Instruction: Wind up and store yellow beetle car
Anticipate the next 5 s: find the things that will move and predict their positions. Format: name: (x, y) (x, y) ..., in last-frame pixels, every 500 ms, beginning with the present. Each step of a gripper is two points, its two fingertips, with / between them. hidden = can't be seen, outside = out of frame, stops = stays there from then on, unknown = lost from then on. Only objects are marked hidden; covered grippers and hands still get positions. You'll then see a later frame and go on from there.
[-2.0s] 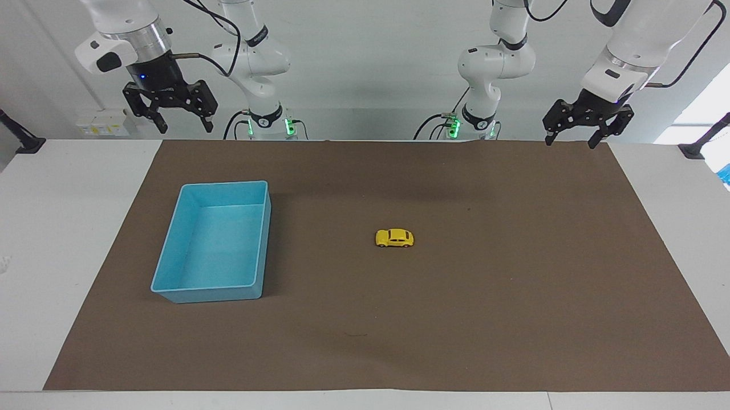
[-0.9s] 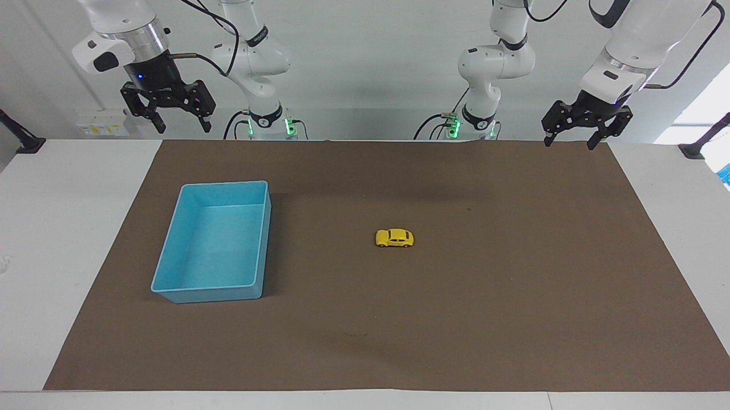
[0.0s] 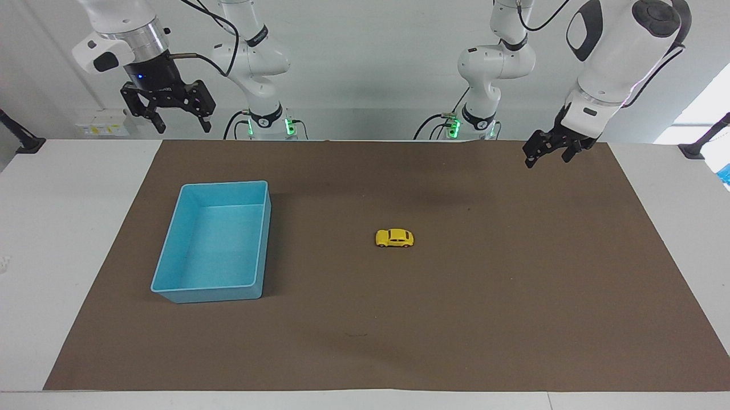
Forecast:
yellow beetle toy car: (395, 238) (395, 238) (395, 238) (395, 238) (395, 238) (395, 238) (395, 238) (395, 238) (395, 238) (397, 240) (413, 241)
robot's left gripper: (531, 165)/(565, 159) (511, 179)/(537, 165) (497, 189)/(512, 168) (474, 208)/(479, 182) (432, 224)/(432, 197) (418, 236)/(413, 210) (396, 243)/(392, 217) (394, 247)/(390, 224) (395, 247)/(392, 230) (395, 244)/(393, 234) (411, 246)/(410, 235)

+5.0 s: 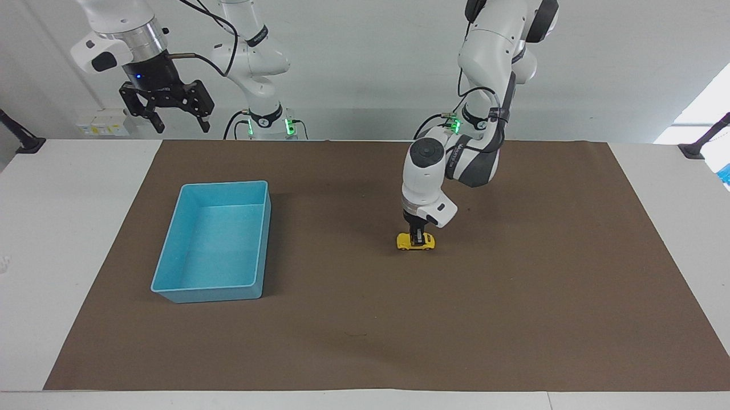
yellow beetle toy car: (415, 241) (440, 245) (411, 245) (352, 244) (302, 244) (286, 245) stops
robot's left gripper: (414, 246)/(413, 235) (446, 251)/(443, 240) (447, 255)/(443, 236) (447, 241)/(442, 213) (447, 242)/(441, 214) (452, 245)/(447, 216) (468, 234)/(470, 207) (478, 223)/(491, 199) (490, 216)/(514, 198) (509, 209)/(539, 195) (534, 202)/(567, 194)
robot's right gripper: (163, 130)/(205, 130) (163, 130)/(205, 130) (163, 130)/(205, 130) (163, 130)/(206, 130) (164, 130)/(207, 129) (165, 128)/(207, 128) (165, 128)/(207, 128) (171, 131)/(215, 123) (183, 135)/(224, 117) (203, 135)/(236, 111) (232, 134)/(253, 108)

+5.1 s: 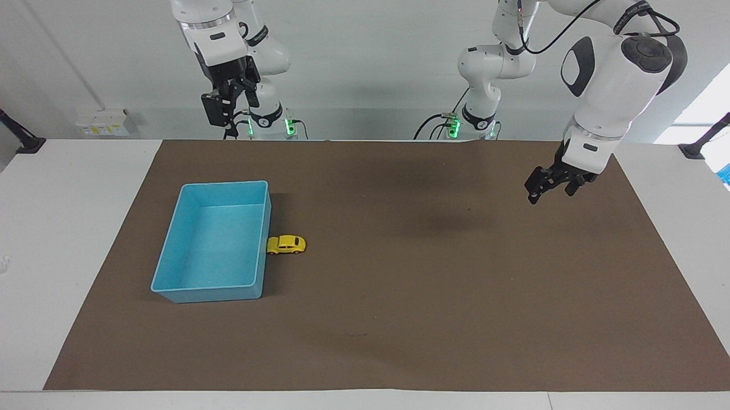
robot's left gripper: (535, 201)/(569, 193) (549, 188)/(587, 187) (561, 163)/(602, 166) (567, 138)/(610, 141) (566, 137)/(608, 139) stops
robot's right gripper: (234, 134)/(253, 108) (251, 138)/(256, 110) (256, 154)/(259, 125) (259, 168)/(262, 139) (264, 188)/(267, 159) (270, 210)/(272, 181) (274, 223)/(275, 194) (276, 234)/(277, 206) (282, 243)/(282, 215) (286, 253)/(286, 226) (288, 258)/(288, 232)

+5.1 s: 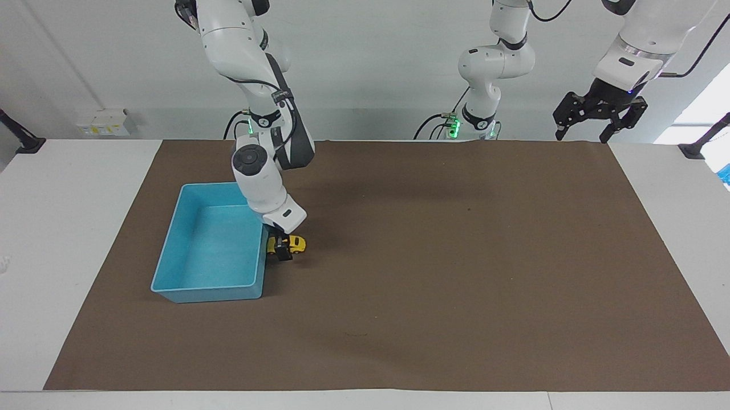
yellow beetle toy car: (286, 245) (286, 245) (286, 244) (289, 244) (294, 245) (299, 242) (299, 237) (290, 228) (274, 222) (251, 224) (232, 224)
robot's right gripper: (288, 258)/(288, 232) (288, 257)/(288, 231) (291, 254)/(290, 234) (292, 252)/(291, 239) (301, 252)/(301, 239) (309, 250)/(308, 236) (306, 247)/(305, 233) (297, 236)/(297, 221) (278, 231)/(279, 216) (260, 232)/(261, 217) (236, 233)/(238, 217)

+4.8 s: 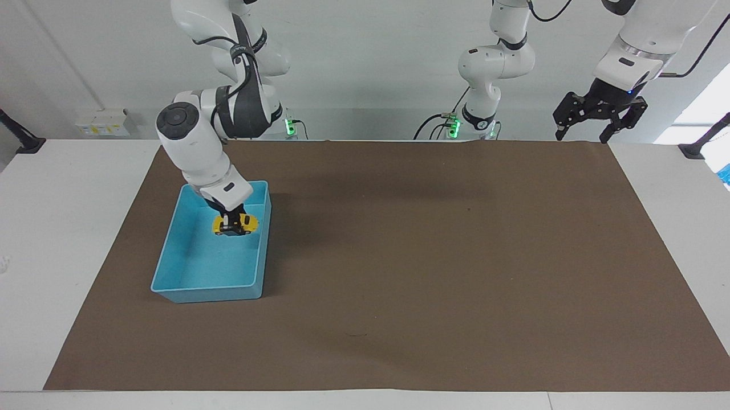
yellow beetle toy car: (235, 224) (225, 223) (217, 223) (219, 227) (223, 232) (226, 238) (228, 239) (227, 241) (213, 243) (206, 244) (206, 244)
robot's right gripper: (240, 233)/(242, 217) (229, 231)/(231, 216) (222, 231)/(224, 216) (223, 234)/(225, 220) (226, 239)/(228, 225) (231, 246)/(232, 232) (232, 247)/(233, 233) (232, 249)/(233, 231) (230, 252)/(233, 226) (229, 251)/(231, 223) (226, 247)/(228, 218)

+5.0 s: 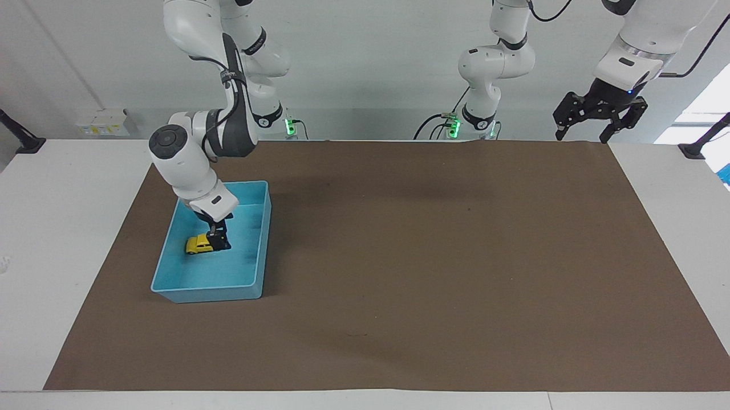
robot's right gripper: (226, 247)/(228, 219) (220, 241)/(223, 212) (217, 237)/(221, 208) (205, 218)/(211, 189) (202, 213)/(208, 184) (202, 210)/(210, 182) (198, 200)/(217, 173) (188, 191)/(215, 166) (184, 178)/(221, 157) (175, 162)/(217, 149) (183, 152)/(225, 148)

